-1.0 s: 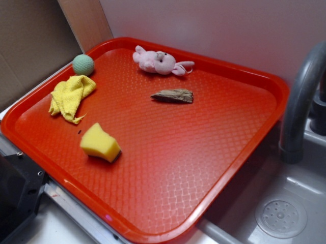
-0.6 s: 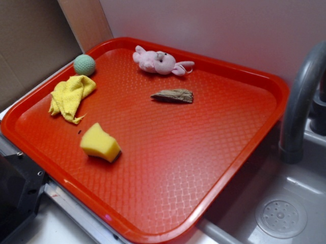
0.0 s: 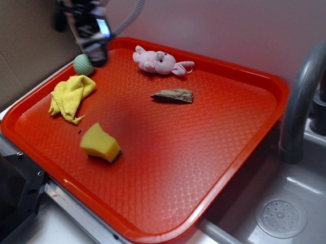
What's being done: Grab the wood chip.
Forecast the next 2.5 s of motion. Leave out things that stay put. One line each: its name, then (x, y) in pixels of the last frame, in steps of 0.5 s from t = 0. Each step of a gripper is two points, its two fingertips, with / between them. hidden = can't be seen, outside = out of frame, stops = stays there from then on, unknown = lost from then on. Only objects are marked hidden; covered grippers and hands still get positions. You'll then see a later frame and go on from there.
brown wood chip: (174, 96) (174, 96) (174, 96) (171, 95) (154, 90) (141, 86)
black robot gripper: (99, 65)/(106, 40) (131, 74)/(140, 45) (142, 89)/(151, 60) (162, 119)/(170, 90) (152, 111)/(157, 89) (143, 104)/(148, 87)

